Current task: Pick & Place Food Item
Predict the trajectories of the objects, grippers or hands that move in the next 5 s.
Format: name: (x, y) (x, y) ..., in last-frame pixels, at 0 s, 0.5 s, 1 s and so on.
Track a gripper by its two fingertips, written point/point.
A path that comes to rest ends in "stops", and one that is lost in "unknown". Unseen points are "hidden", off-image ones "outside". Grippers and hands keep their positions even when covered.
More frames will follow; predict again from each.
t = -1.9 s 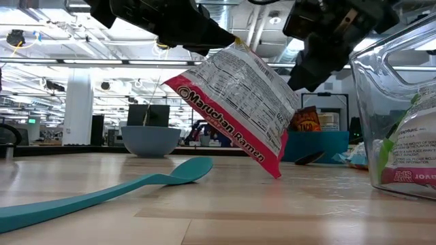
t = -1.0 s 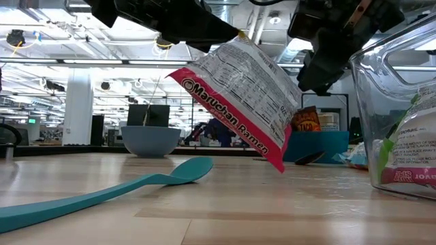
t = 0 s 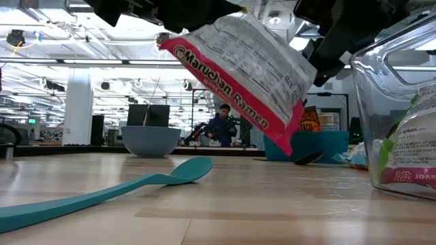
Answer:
red and white ramen packet: (245, 76) (248, 75) (250, 72) (251, 69) (252, 68) (252, 69) (252, 76) (255, 92) (262, 101) (272, 103) (289, 95)
robot's left gripper: (241, 14)/(241, 14) (242, 11)/(242, 11) (243, 8)/(243, 8) (244, 6)/(244, 6) (244, 4)/(244, 4) (244, 4)/(244, 4) (245, 8)/(242, 5) (248, 34)/(245, 26) (238, 53)/(234, 46) (234, 37)/(231, 30) (219, 24)/(215, 16)
robot's right gripper: (318, 56)/(304, 74) (311, 52)/(298, 70) (319, 53)/(305, 72) (317, 52)/(304, 69) (317, 61)/(310, 69) (312, 64)/(312, 65) (312, 65)/(312, 65) (311, 65)/(311, 65) (305, 73)/(305, 73) (305, 73)/(305, 73) (296, 52)/(296, 52)

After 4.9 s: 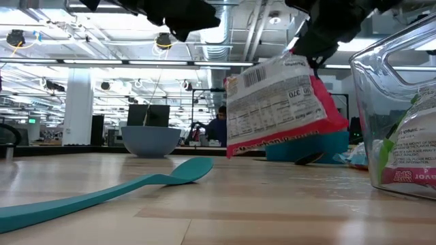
red and white ramen packet: (280, 105) (323, 54) (381, 33) (423, 15) hidden (433, 3) (433, 5) (429, 21) (423, 49) (422, 69) (429, 73)
robot's right gripper: (296, 56)/(296, 56) (323, 7)/(323, 7) outside outside outside outside outside outside outside outside outside

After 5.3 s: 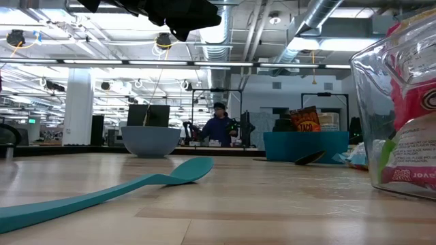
red and white ramen packet: (431, 74) (431, 73) (431, 73) (429, 78) (426, 83) stops
robot's left gripper: (220, 20)/(217, 12) (220, 20)/(217, 12) (220, 20)/(217, 13) (220, 20)/(217, 12) (220, 20)/(217, 13) (220, 20)/(217, 13) (220, 20)/(217, 13) (220, 20)/(217, 13) (216, 29)/(213, 21) (190, 70)/(187, 62) (191, 73)/(189, 66)
robot's right gripper: outside outside outside outside outside outside outside outside (320, 21)/(320, 25) (303, 48)/(305, 50) (291, 61)/(294, 63)

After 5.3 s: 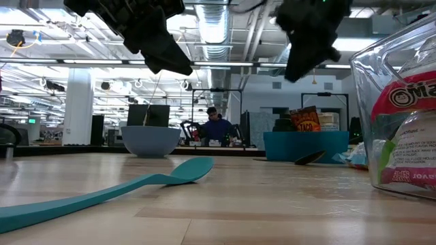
metal spoon: (296, 159) (296, 159) (296, 159) (296, 159) (296, 159) (296, 159) (296, 159) (296, 159) (295, 159) (291, 159) (287, 159)
robot's right gripper: (287, 79)/(290, 81) (289, 134)/(292, 133) (283, 138)/(286, 137) (279, 142)/(283, 141) (285, 158)/(288, 158) (285, 158)/(288, 157) (285, 160)/(288, 159) (284, 159)/(287, 158) (285, 162)/(289, 161) (285, 164)/(289, 163) (280, 162)/(284, 162)

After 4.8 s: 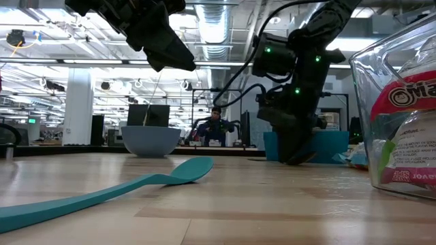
robot's right gripper: (281, 163)/(285, 162) (272, 160)/(277, 160) (269, 157)/(273, 157) (271, 154)/(276, 154) (269, 153)/(273, 153) (270, 153)/(275, 153) (270, 155)/(274, 155) (269, 157)/(273, 158) (270, 158)/(275, 158) (272, 158)/(276, 158) (278, 163)/(283, 164)

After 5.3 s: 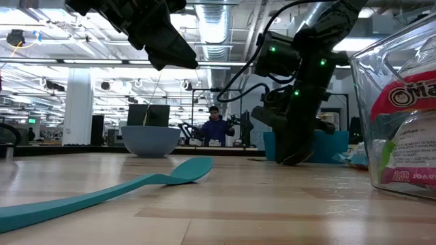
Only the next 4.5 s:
metal spoon: (285, 159) (285, 159) (285, 159) (285, 159) (282, 152) (275, 136) (273, 125) (267, 113) (255, 96) (252, 93)
robot's left gripper: (197, 66)/(195, 59) (197, 66)/(195, 59) (197, 66)/(195, 59) (197, 66)/(195, 59) (198, 69)/(198, 64) (198, 72)/(200, 67) (184, 96)/(188, 92) (184, 97)/(188, 93) (192, 90)/(196, 83) (190, 66)/(191, 55)
robot's right gripper: (279, 164)/(284, 164) (278, 164)/(283, 164) (281, 164)/(282, 164) (282, 164)/(283, 164) (276, 157)/(277, 157) (269, 139)/(270, 139) (268, 128)/(269, 128) (261, 115)/(262, 115) (251, 98)/(251, 97) (240, 88)/(241, 88)

